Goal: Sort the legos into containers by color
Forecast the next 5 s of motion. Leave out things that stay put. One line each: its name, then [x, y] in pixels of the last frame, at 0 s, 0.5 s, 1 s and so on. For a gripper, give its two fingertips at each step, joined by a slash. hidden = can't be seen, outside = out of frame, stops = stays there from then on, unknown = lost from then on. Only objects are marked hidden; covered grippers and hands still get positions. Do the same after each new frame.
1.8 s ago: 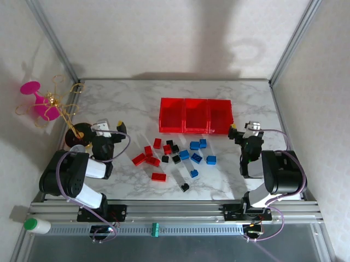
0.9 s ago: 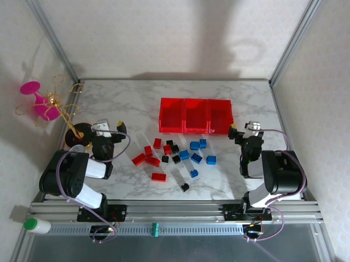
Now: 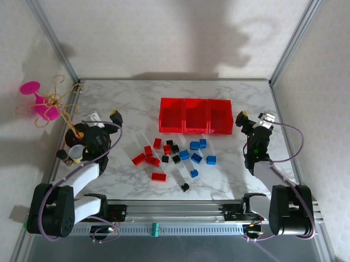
robot's left gripper: [95, 117]/[113, 111] [103, 123]/[116, 114] [131, 131]/[146, 125] [154, 143]/[171, 143] [168, 156]/[182, 158] [174, 157]/[185, 158] [173, 158]/[183, 158] [174, 157]/[184, 158] [172, 158]/[180, 158] [173, 156]/[177, 157] [173, 148]/[178, 148]
robot's right gripper: [245, 112]/[263, 120] [236, 120]/[252, 129] [216, 132]/[231, 138] [197, 150]/[214, 154] [197, 155]/[214, 159] [199, 154]/[216, 158] [200, 154]/[217, 157] [200, 152]/[218, 156] [202, 151]/[219, 156] [202, 151]/[219, 155] [201, 147]/[218, 151]

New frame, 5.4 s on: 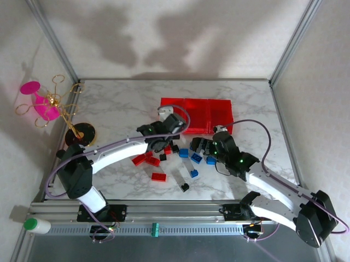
small red lego brick: [167, 150] [167, 150] [167, 150] [167, 150] [167, 150] [167, 151] hidden hidden hidden [162, 157] [162, 157]
robot's left gripper: [168, 126]/[172, 126] [165, 110]/[169, 110] [170, 109]/[175, 108] [170, 106]/[177, 106] [169, 118]/[177, 118] [174, 138]/[182, 138] [177, 139]/[186, 139] [168, 144]/[178, 144] [170, 144]/[179, 144] stops
robot's right gripper: [195, 141]/[211, 145] [191, 137]/[208, 141] [192, 136]/[209, 139] [192, 134]/[209, 138] [193, 142]/[210, 145] [196, 149]/[212, 152] [198, 149]/[214, 153] [200, 150]/[216, 154] stops

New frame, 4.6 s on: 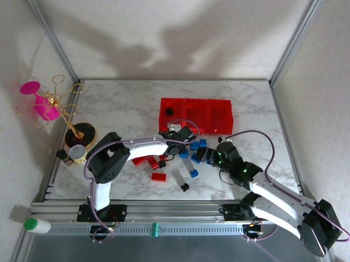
robot's left gripper: [170, 145]/[180, 145] [170, 146]/[179, 146] [171, 147]/[178, 147] [171, 147]/[177, 147] [169, 139]/[176, 139] [170, 108]/[176, 107] [170, 105]/[178, 104] [165, 108]/[173, 107] [154, 130]/[164, 129] [156, 143]/[167, 142] [157, 145]/[168, 144]
robot's right gripper: [200, 151]/[216, 155] [199, 152]/[216, 156] [199, 152]/[216, 156] [199, 152]/[216, 156] [199, 149]/[215, 153] [198, 140]/[215, 145] [196, 137]/[213, 141] [194, 137]/[212, 141] [185, 148]/[202, 149] [184, 150]/[201, 152] [185, 150]/[202, 152]

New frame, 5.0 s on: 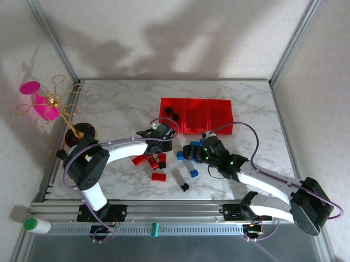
robot's left gripper: [157, 145]/[168, 144] [164, 147]/[175, 146] [164, 147]/[175, 146] [165, 147]/[173, 146] [166, 143]/[171, 143] [164, 114]/[170, 113] [169, 109]/[176, 108] [166, 108]/[175, 107] [158, 133]/[168, 132] [158, 156]/[168, 155] [158, 162]/[168, 162]
robot's right gripper: [185, 150]/[202, 152] [186, 149]/[203, 151] [187, 149]/[204, 151] [187, 149]/[204, 151] [188, 147]/[204, 150] [190, 138]/[206, 142] [190, 137]/[205, 141] [187, 139]/[203, 142] [183, 148]/[199, 149] [187, 157]/[203, 159] [188, 156]/[205, 158]

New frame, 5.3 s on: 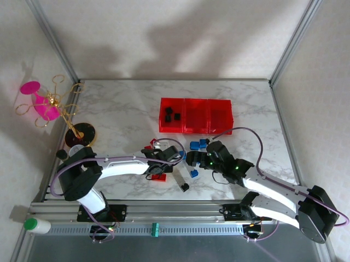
robot's left gripper: [159, 164]/[168, 164] [161, 163]/[168, 163] [166, 153]/[172, 153] [169, 117]/[175, 116] [169, 110]/[175, 110] [168, 111]/[176, 111] [166, 131]/[176, 131] [170, 161]/[180, 165] [179, 181]/[188, 188] [184, 183]/[189, 187] [185, 170]/[190, 173]
robot's right gripper: [188, 157]/[205, 158] [189, 156]/[206, 158] [189, 153]/[206, 155] [195, 142]/[212, 146] [195, 141]/[211, 145] [194, 141]/[211, 145] [197, 146]/[213, 150] [202, 159]/[218, 164] [205, 163]/[220, 169] [205, 163]/[220, 169] [203, 160]/[219, 166]

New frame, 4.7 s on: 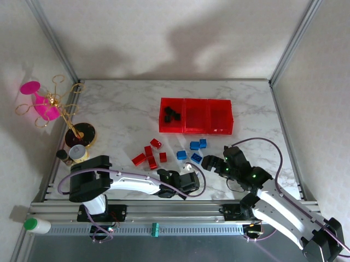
robot's left gripper: [184, 182]/[189, 186] [181, 148]/[187, 150] [167, 114]/[173, 114] [167, 110]/[174, 109] [162, 109]/[171, 108] [139, 127]/[154, 123] [123, 138]/[141, 131] [122, 142]/[140, 135] [122, 143]/[141, 135] [123, 138]/[141, 131] [133, 134]/[150, 128]
robot's right gripper: [204, 162]/[220, 168] [202, 155]/[217, 161] [196, 145]/[211, 151] [194, 144]/[209, 149] [191, 144]/[207, 147] [170, 153]/[188, 152] [159, 156]/[175, 153] [156, 159]/[167, 156] [159, 157]/[164, 156] [166, 135]/[172, 135] [192, 113]/[198, 114]

